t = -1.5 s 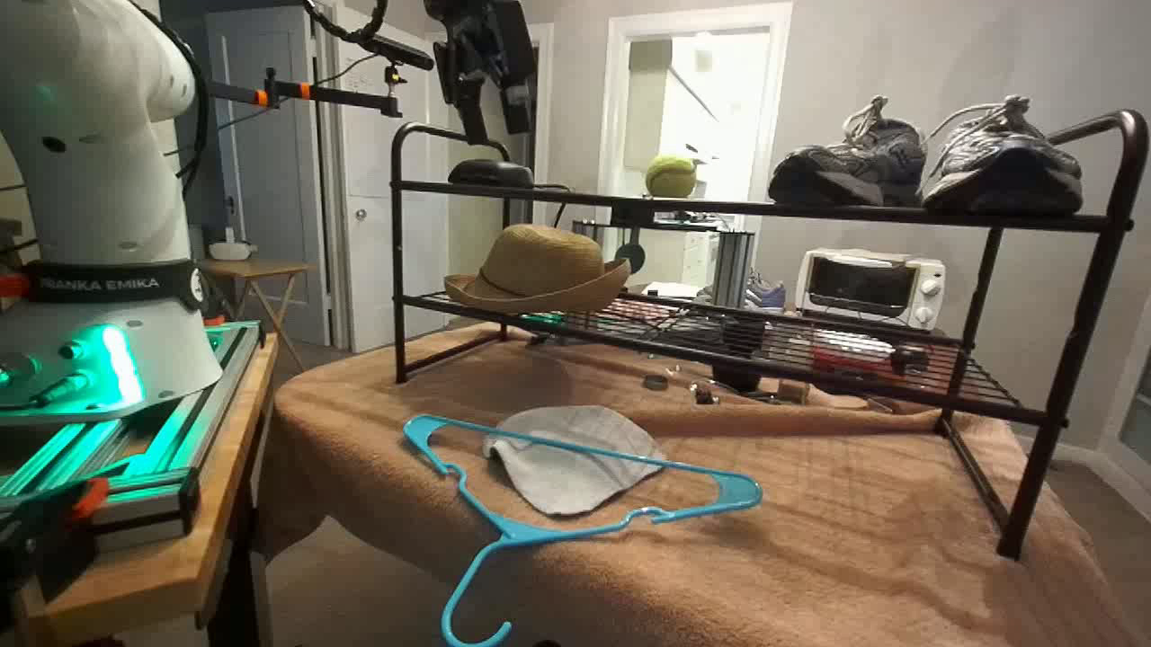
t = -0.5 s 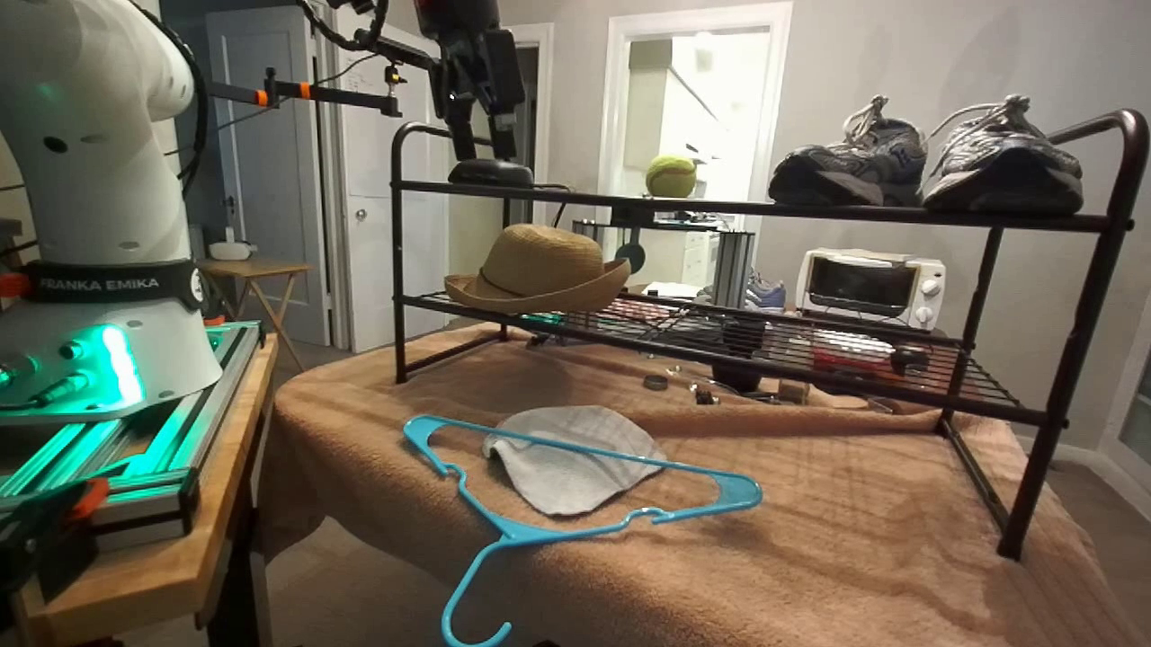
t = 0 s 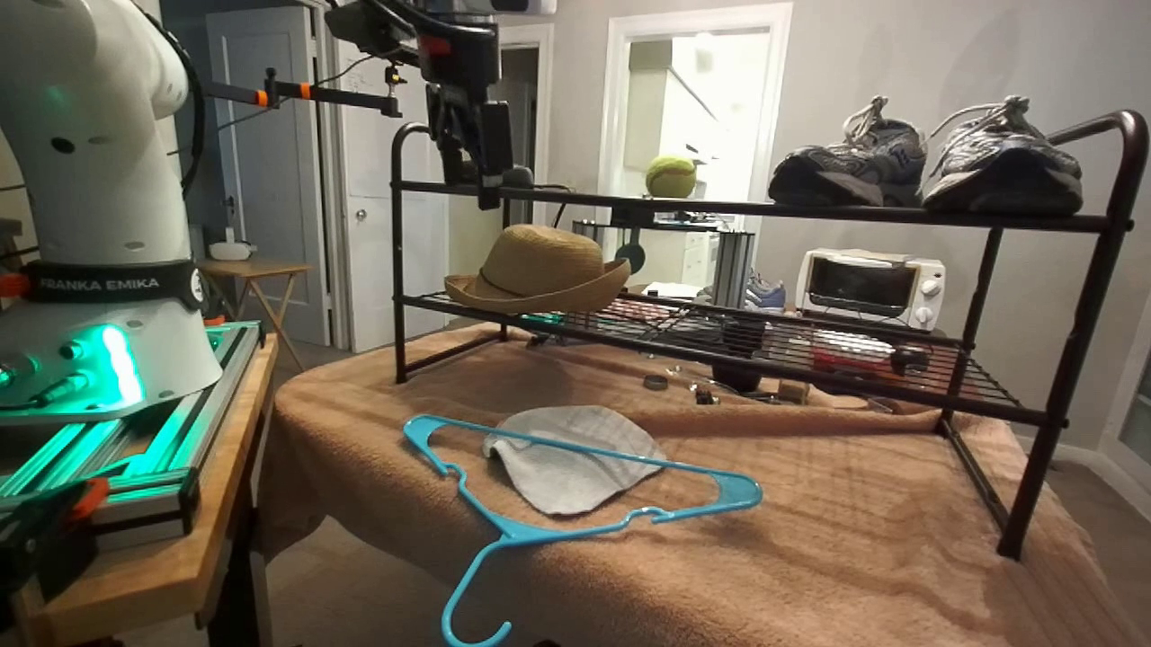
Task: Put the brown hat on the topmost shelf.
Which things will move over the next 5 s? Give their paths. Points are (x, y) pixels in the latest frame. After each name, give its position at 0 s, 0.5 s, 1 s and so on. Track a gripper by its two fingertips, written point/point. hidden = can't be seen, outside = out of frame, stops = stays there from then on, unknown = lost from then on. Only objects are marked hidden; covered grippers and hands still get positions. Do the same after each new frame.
gripper: (489, 209)/(455, 187) (478, 249)/(448, 215) (495, 262)/(466, 221) (499, 266)/(472, 222) (526, 267)/(500, 220) (544, 295)/(518, 246) (536, 313)/(509, 263) (532, 307)/(506, 260) (535, 304)/(512, 264) (548, 312)/(521, 270) (545, 311)/(529, 287)

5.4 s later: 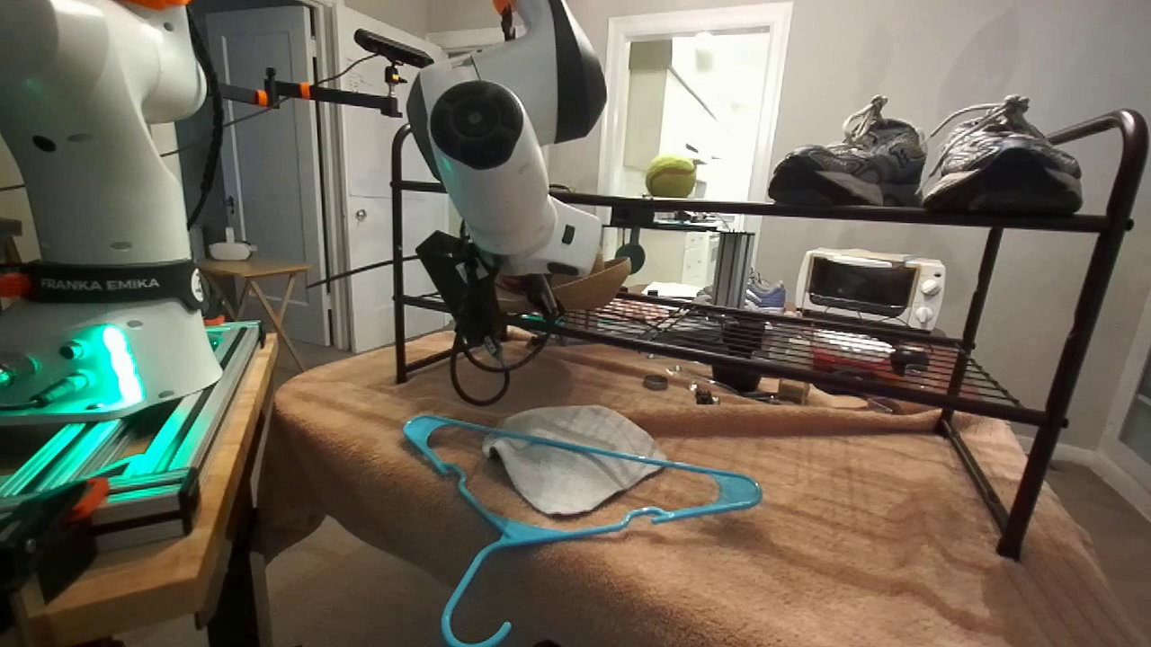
brown straw hat: (541, 273) (571, 278) (610, 285) (657, 286) (736, 292) (802, 294) (792, 273) (782, 252) (799, 169) (772, 70) (725, 26)
gripper: (538, 307)/(536, 304) (558, 311)/(557, 310) (591, 313)/(589, 311) (614, 308)/(613, 306) (662, 290)/(662, 288) (712, 261)/(712, 259) (760, 180)/(759, 178) (768, 114)/(766, 114) (751, 20)/(749, 22) outside outside

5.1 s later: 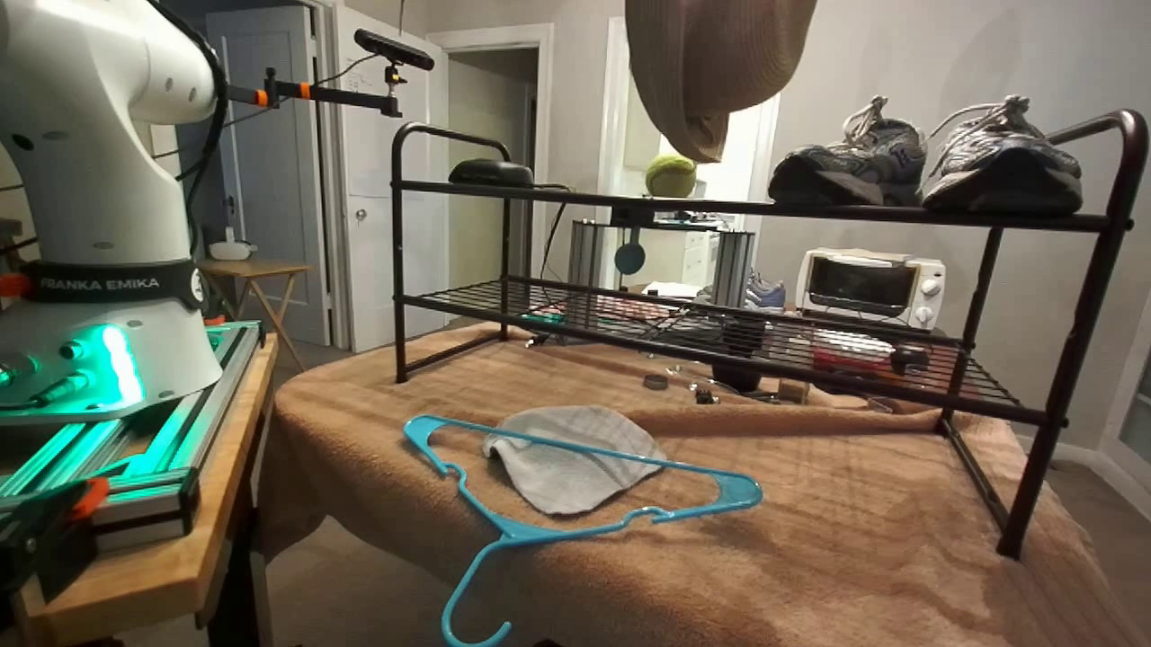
brown straw hat: (718, 22) (704, 22) (692, 25) (708, 21) (721, 23) (729, 37) (730, 57) (717, 95) (697, 121) (671, 136) (653, 145)
gripper: outside outside outside outside outside outside outside outside (643, 94)/(642, 95) (603, 141)/(602, 141) (575, 166)/(574, 166)

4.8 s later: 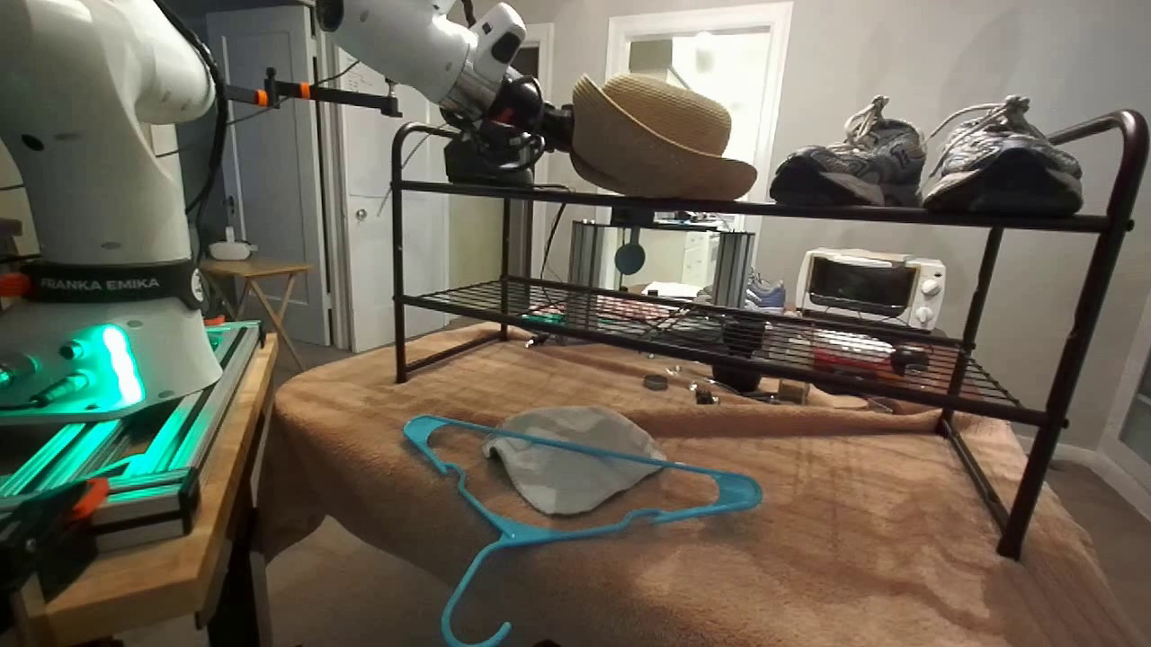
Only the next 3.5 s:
gripper: (585, 156)/(584, 157) (565, 174)/(556, 175) (562, 173)/(527, 178) (593, 164)/(548, 177) (587, 185)/(540, 195) (528, 100)/(482, 115) (523, 42)/(476, 66) (531, 22)/(486, 51)

